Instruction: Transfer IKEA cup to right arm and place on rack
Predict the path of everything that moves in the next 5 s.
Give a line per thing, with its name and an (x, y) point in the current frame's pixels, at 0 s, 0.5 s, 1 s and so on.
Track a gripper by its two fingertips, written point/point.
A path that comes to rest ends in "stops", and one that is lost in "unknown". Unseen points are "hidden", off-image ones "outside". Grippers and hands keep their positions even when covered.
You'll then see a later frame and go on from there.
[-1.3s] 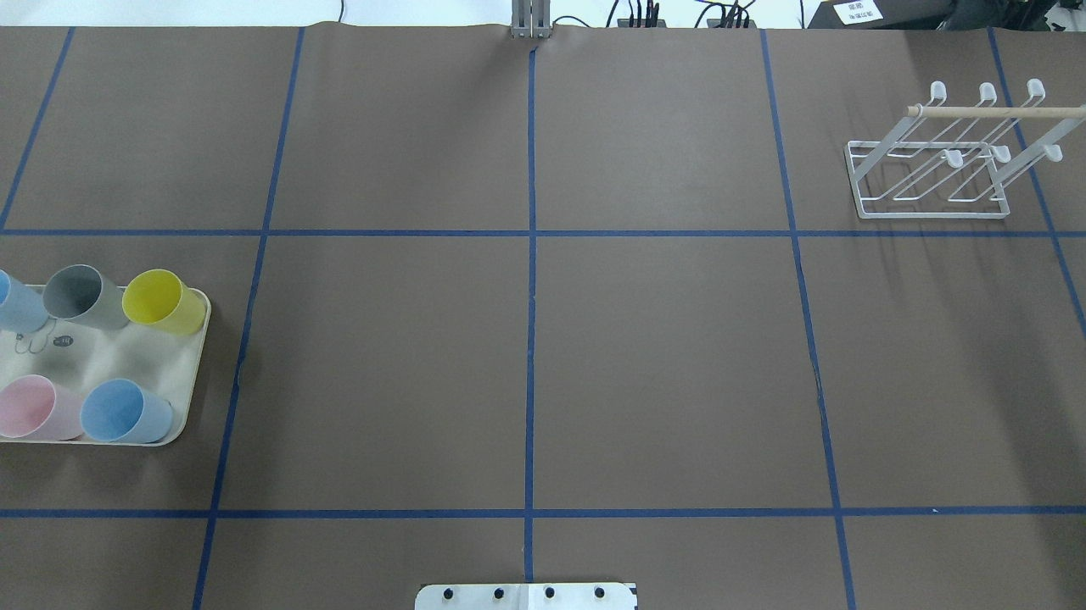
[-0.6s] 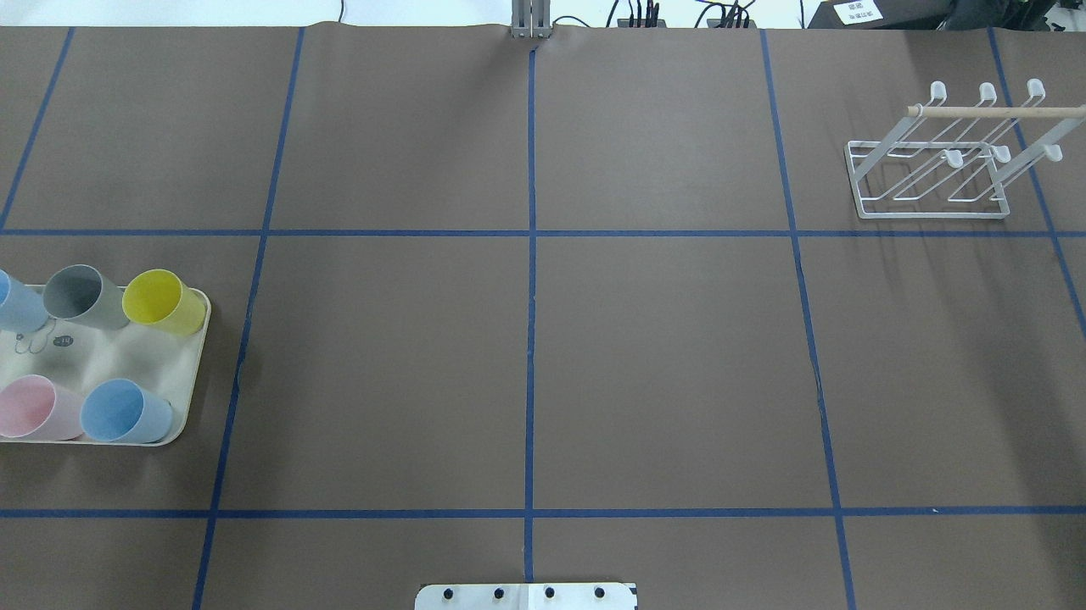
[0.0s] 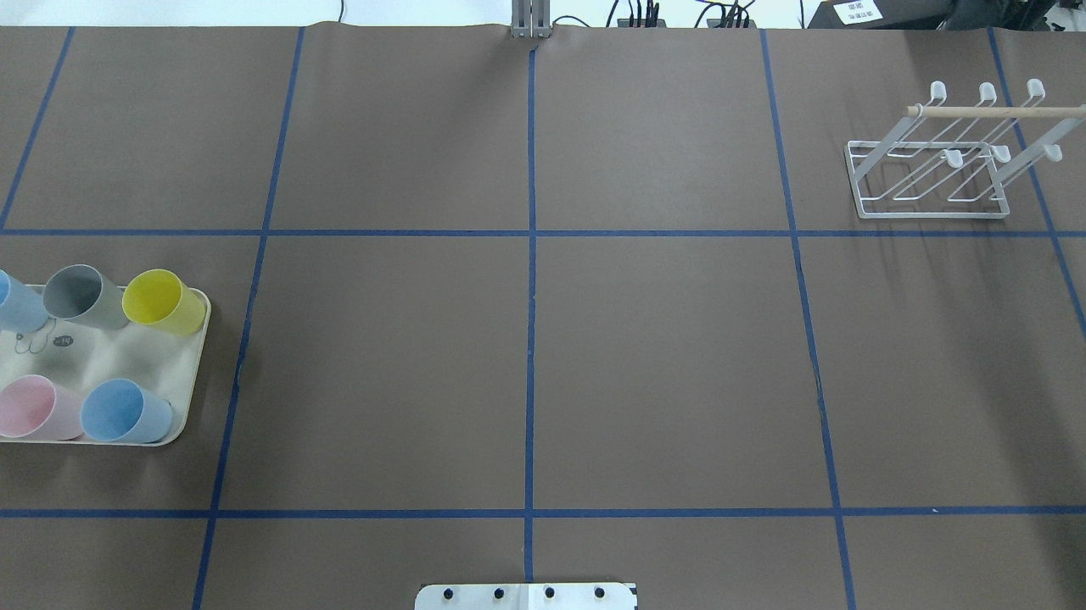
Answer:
light blue cup: (12, 303) (12, 303) (12, 303) (12, 303) (12, 305) (12, 307) (12, 308) (9, 294) (0, 248) (29, 193) (116, 139)
robot's left gripper: outside outside outside outside outside outside outside outside outside outside (4, 114)/(5, 113)
robot's right gripper: outside outside (977, 279)/(1043, 269) (939, 290)/(1006, 281) (937, 291)/(1003, 281) (936, 292)/(1003, 282) (936, 292)/(1002, 282) (915, 274)/(980, 263) (833, 213)/(896, 194) (746, 171)/(805, 145) (684, 142)/(744, 97)

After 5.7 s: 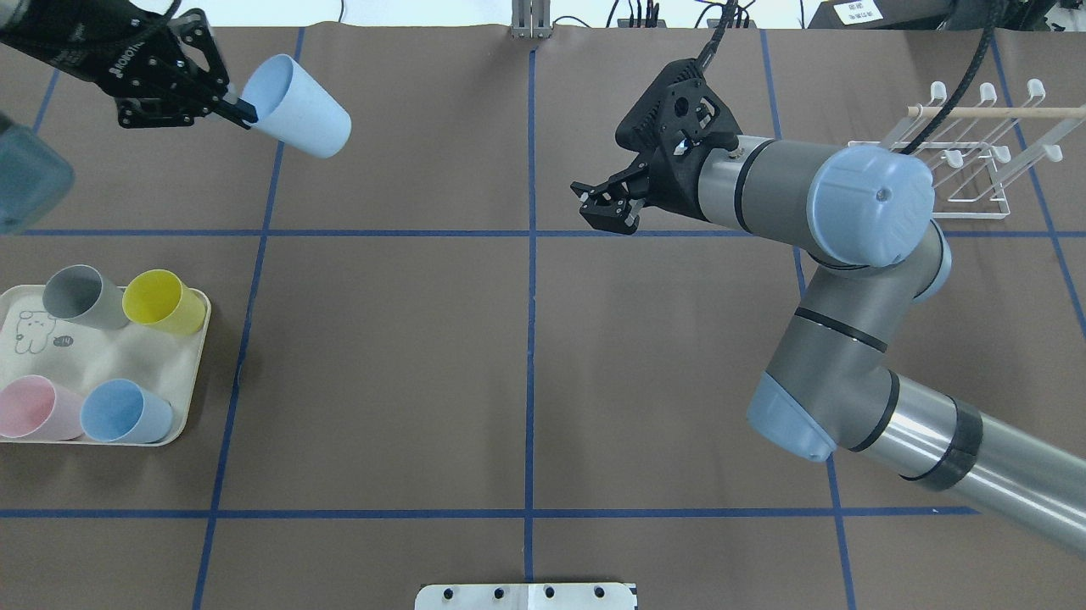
light blue cup: (297, 107) (380, 131) (463, 154) (498, 159) (502, 161) (507, 168) (511, 166) (510, 169) (539, 169) (569, 169) (599, 169)
robot's left gripper: (247, 119)/(249, 117) (336, 144)/(338, 142) (421, 166)/(423, 164) (456, 172)/(458, 170) (458, 175)/(460, 173) (464, 179)/(466, 178) (467, 177)/(469, 176) (467, 177)/(469, 176) (463, 180)/(474, 172) (422, 183)/(482, 132) (313, 141)/(370, 94)
robot's right gripper: (579, 188)/(625, 129) (548, 200)/(588, 137) (523, 207)/(562, 142) (503, 218)/(542, 151) (493, 222)/(531, 152) (489, 214)/(526, 146) (489, 218)/(522, 154) (489, 214)/(519, 156) (497, 205)/(525, 154) (519, 213)/(546, 163) (591, 210)/(618, 163)

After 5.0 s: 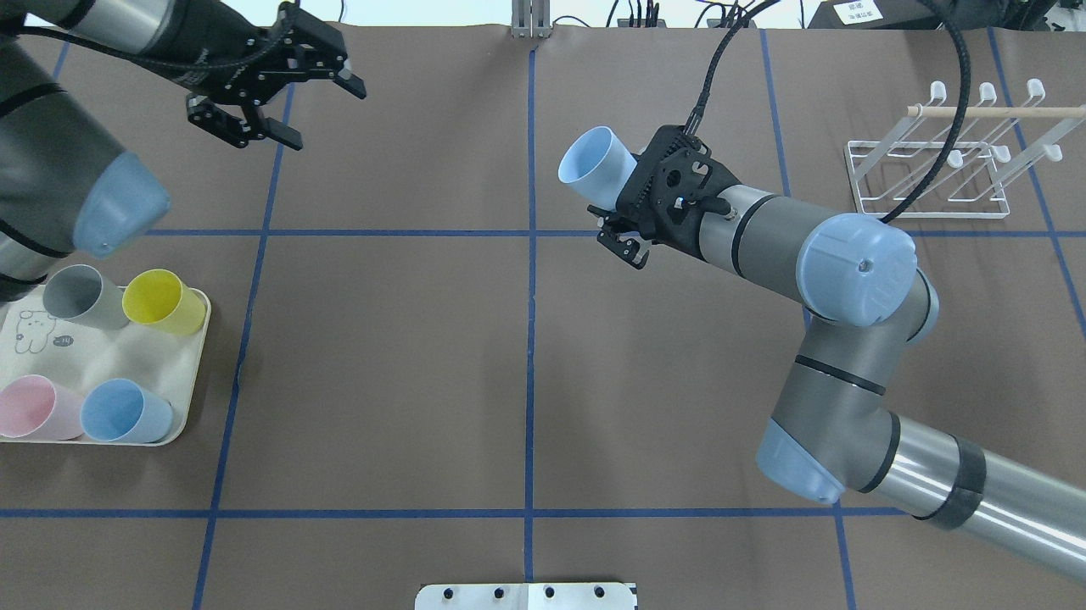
light blue cup: (601, 169) (721, 154) (890, 135) (1002, 127) (1058, 116) (1048, 114) (1025, 118) (1016, 127) (1009, 139) (997, 155) (985, 172)
robot's left gripper: (302, 140)/(360, 94) (118, 129)/(175, 106) (15, 146)/(74, 136) outside/(59, 151) outside/(58, 153) outside/(58, 153) outside/(56, 155) stops
robot's right gripper: (596, 210)/(623, 163) (735, 196)/(763, 146) (906, 166)/(920, 110) (1067, 136)/(1052, 84) outside outside/(1068, 67) (1082, 106)/(1039, 76) (1070, 120)/(1026, 91) (1063, 131)/(1018, 102) (1058, 131)/(1009, 100) (1017, 113)/(980, 72)

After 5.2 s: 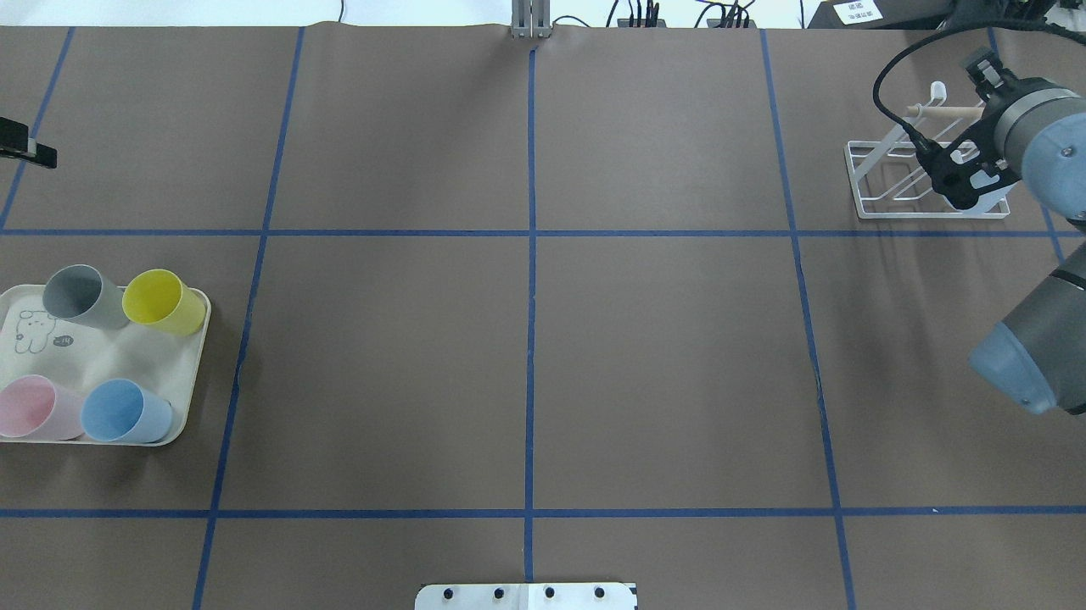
grey cup: (87, 298) (87, 298) (87, 298) (87, 298) (87, 298) (87, 298) (88, 299) (90, 300) (65, 261) (88, 193) (162, 147)
robot's left gripper: outside/(48, 163) outside/(9, 190) outside outside/(18, 278) outside/(64, 283) (28, 282)/(81, 285) (46, 287)/(72, 289) (56, 295)/(58, 295) (6, 247)/(8, 247) (34, 197)/(36, 196) (117, 141)/(118, 140)
robot's right gripper: (996, 121)/(970, 70) (924, 160)/(939, 85) (857, 190)/(902, 127) (821, 199)/(870, 144) (809, 198)/(860, 143) (807, 199)/(858, 145) (806, 201)/(856, 147) (804, 202)/(854, 147) (791, 209)/(840, 154) (751, 216)/(795, 159) (669, 203)/(707, 144)

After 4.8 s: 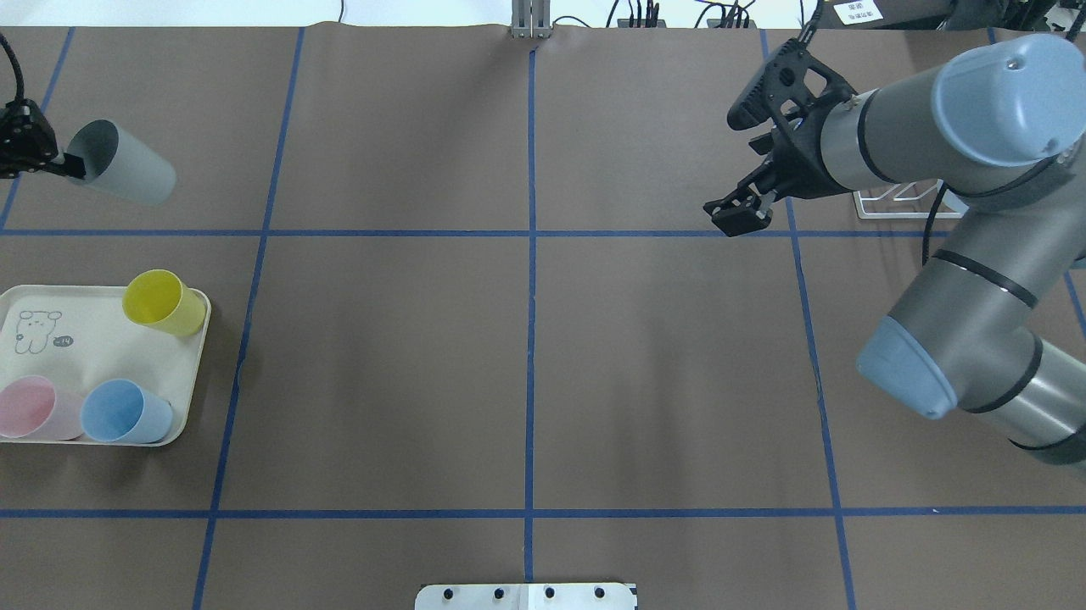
grey cup: (122, 163) (201, 131) (303, 129) (406, 158) (438, 159) (454, 172) (465, 180) (470, 180) (472, 181) (472, 181) (477, 174)
robot's left gripper: (74, 171)/(75, 171) (153, 123)/(154, 122) (256, 142)/(258, 140) (363, 174)/(365, 172) (399, 173)/(401, 171) (412, 185)/(414, 184) (425, 196)/(427, 194) (430, 194)/(432, 193) stops
robot's right gripper: (714, 211)/(754, 153) (645, 203)/(682, 142) (578, 205)/(612, 138) (510, 212)/(547, 144) (473, 238)/(511, 167) (459, 248)/(497, 174) (459, 243)/(498, 171) (462, 239)/(500, 167) (462, 236)/(499, 168) (463, 227)/(497, 167) (466, 221)/(498, 164)

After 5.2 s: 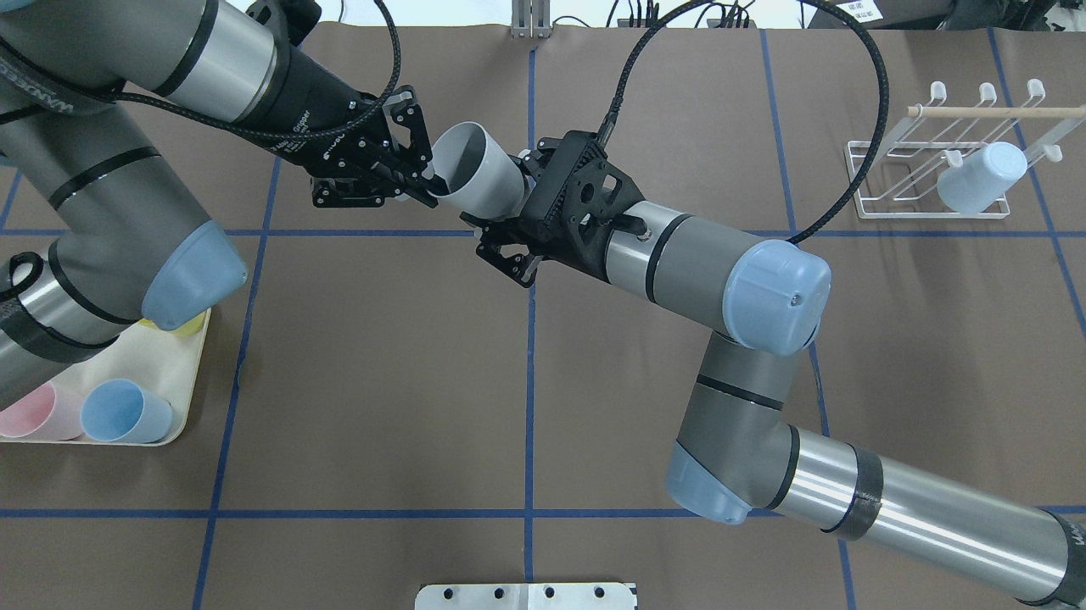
grey cup: (478, 171) (501, 155) (523, 139) (545, 123) (689, 62) hidden hidden hidden hidden hidden hidden
robot's left gripper: (436, 197)/(444, 189) (407, 209)/(461, 161) (352, 187)/(410, 136) (207, 188)/(266, 163) (128, 201)/(188, 192) (85, 207)/(145, 205) stops
robot's right gripper: (467, 217)/(498, 164) (469, 216)/(499, 165) (509, 192)/(539, 144) (599, 139)/(628, 91) (717, 97)/(735, 39) (891, 52)/outside (1010, 14)/outside (1053, 12)/outside (1053, 27)/outside (1061, 33)/(1020, 5) (1055, 44)/(1014, 16)

